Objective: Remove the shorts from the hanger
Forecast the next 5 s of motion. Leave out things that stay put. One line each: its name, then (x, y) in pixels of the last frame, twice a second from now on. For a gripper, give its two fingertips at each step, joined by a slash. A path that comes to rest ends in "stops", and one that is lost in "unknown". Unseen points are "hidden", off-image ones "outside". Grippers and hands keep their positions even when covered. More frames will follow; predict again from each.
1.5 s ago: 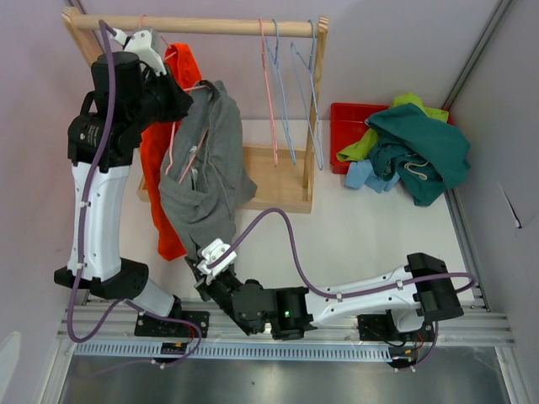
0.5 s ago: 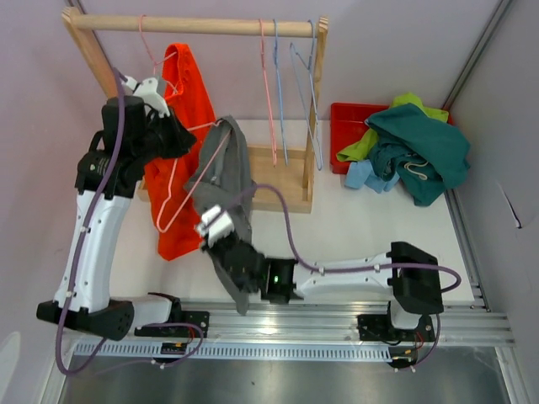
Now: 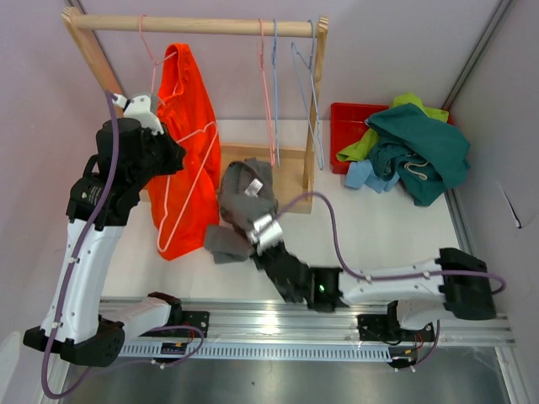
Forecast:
grey shorts: (242, 212) (314, 163) (386, 113) (432, 86) (403, 116) (403, 123) stops
pink wire hanger: (184, 172) (186, 173) (188, 174) (191, 177) (198, 134) (222, 89) (236, 94) (226, 89) (219, 88) stops
robot's left gripper: (183, 150)/(183, 150) (178, 151)/(178, 151) (184, 153)/(184, 153) (192, 159)/(192, 159) (195, 105)/(195, 105) (226, 58)/(226, 58) (240, 70)/(242, 70) (170, 57)/(200, 56) (131, 72)/(162, 65) (140, 63)/(162, 58) (160, 66)/(160, 66)
robot's right gripper: (252, 230)/(253, 229) (378, 175)/(378, 175) (439, 45)/(439, 45) (505, 3)/(506, 3) (377, 131)/(398, 143) (365, 170)/(387, 177) (361, 181)/(383, 187) (360, 185)/(382, 190) (357, 189)/(379, 195) (349, 193)/(372, 198) (349, 194)/(371, 199)

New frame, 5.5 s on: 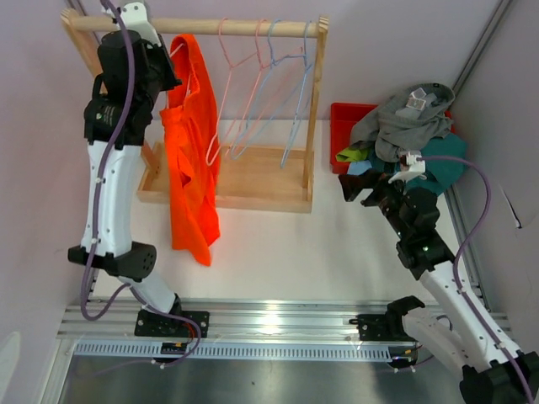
orange shorts: (191, 150) (197, 172) (198, 181) (196, 183) (202, 201) (212, 226) (244, 217) (295, 196) (372, 125) (393, 115) (385, 134)
pink wire hanger: (173, 82) (168, 107) (173, 116) (170, 122) (166, 141) (172, 195) (174, 192) (177, 177) (184, 173) (186, 157) (190, 122)
robot's left gripper: (169, 63)/(169, 63) (160, 86)/(160, 86) (169, 99)/(169, 99) (168, 100)/(168, 100) (170, 101)/(170, 101) (182, 162)/(182, 162) (166, 153)/(166, 153) (173, 147)/(173, 147) (183, 143)/(183, 143) (184, 141)/(184, 141) (184, 87)/(184, 87)
robot's right gripper: (341, 175)/(367, 174) (222, 192)/(251, 170) (146, 217)/(179, 190) (165, 236)/(165, 235) (194, 293)/(194, 293) (204, 186)/(205, 186) (245, 260)/(245, 260) (366, 167)/(367, 167) (431, 27)/(432, 27) (449, 33)/(450, 34) (353, 142)/(375, 156)

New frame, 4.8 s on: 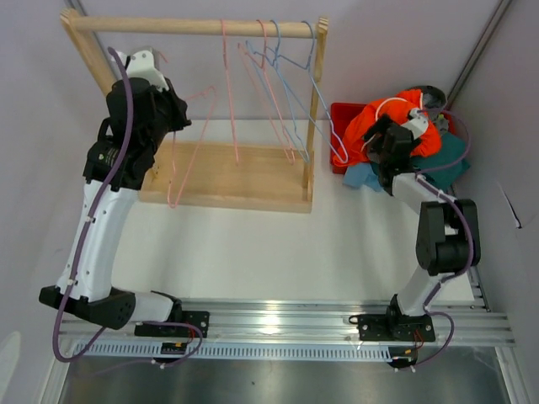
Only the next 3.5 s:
orange shorts: (389, 131) (377, 139) (375, 143) stops
pink wire hanger: (187, 136) (195, 89) (210, 93) (207, 87) (203, 90) (199, 94) (196, 93) (198, 89)
robot's left gripper: (184, 105)/(184, 105) (197, 53)/(197, 53) (213, 71)/(213, 71) (185, 101)/(219, 99) (162, 172)/(193, 170) (161, 209)/(191, 205) (157, 212)/(188, 208) (157, 212)/(188, 208)
robot's right gripper: (371, 128)/(393, 143) (339, 178)/(362, 190) (339, 189)/(362, 200) (355, 173)/(382, 183) (396, 194)/(421, 200) (405, 215)/(430, 227) (414, 218)/(441, 231) (411, 218)/(439, 230)

